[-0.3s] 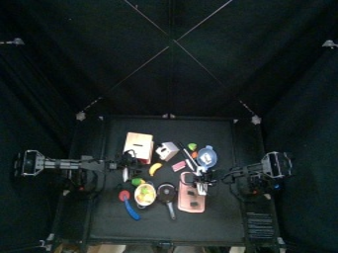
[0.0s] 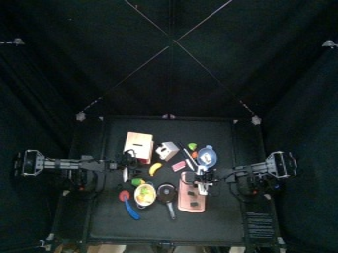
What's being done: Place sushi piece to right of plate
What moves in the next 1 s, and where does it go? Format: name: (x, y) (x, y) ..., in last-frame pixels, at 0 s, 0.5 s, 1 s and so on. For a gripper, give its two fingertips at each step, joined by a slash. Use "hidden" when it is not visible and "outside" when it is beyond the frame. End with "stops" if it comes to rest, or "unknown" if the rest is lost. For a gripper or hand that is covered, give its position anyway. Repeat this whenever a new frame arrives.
right gripper: (191, 180)/(191, 185) (200, 183)/(200, 189) (204, 185)/(205, 191)

